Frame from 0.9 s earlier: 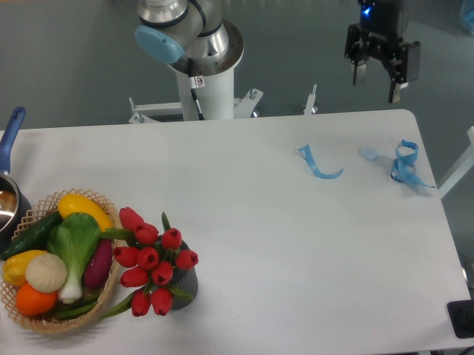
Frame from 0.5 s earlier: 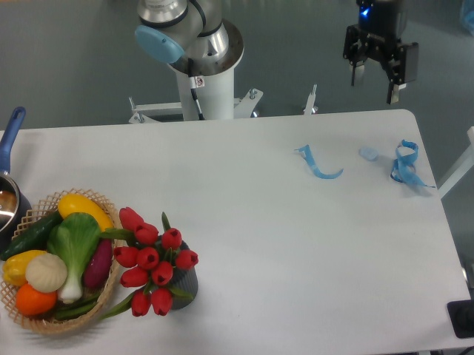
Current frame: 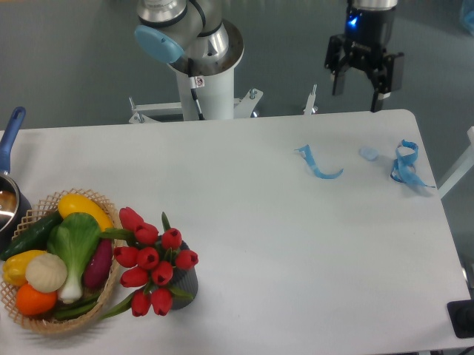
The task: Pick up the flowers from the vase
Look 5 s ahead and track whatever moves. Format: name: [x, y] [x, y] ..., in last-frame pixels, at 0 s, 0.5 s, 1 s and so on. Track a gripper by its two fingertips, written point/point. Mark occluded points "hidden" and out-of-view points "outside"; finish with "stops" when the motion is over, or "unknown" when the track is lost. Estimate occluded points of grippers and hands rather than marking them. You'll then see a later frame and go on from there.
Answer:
red tulip bouquet: [151, 264] [151, 264] [151, 264] [151, 264] [151, 264] [151, 264] [151, 264] [151, 264] [146, 264] [138, 260] [145, 247]
gripper: [375, 108]/[339, 93] [345, 130]/[305, 114] [294, 167]/[254, 144] [255, 201]/[214, 174] [222, 230]/[186, 199] [210, 248]/[175, 215] [195, 269]/[163, 235] [182, 276]/[152, 241] [169, 275]/[148, 248] [161, 265]/[151, 254] [163, 255]/[152, 244]

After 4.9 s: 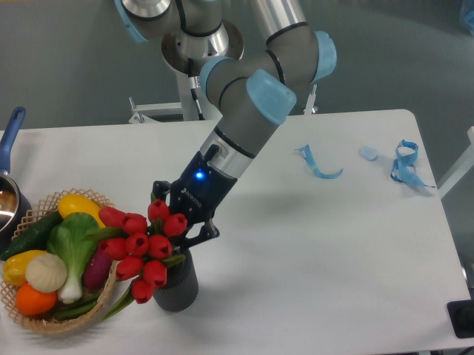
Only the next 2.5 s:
red tulip bouquet: [142, 250] [165, 220] [187, 191] [232, 178] [305, 186] [361, 192]
gripper: [162, 256]/[152, 245] [163, 251]/[150, 240] [167, 223]/[151, 212] [249, 194]/[229, 185] [342, 205]/[322, 198] [358, 209]/[339, 203]

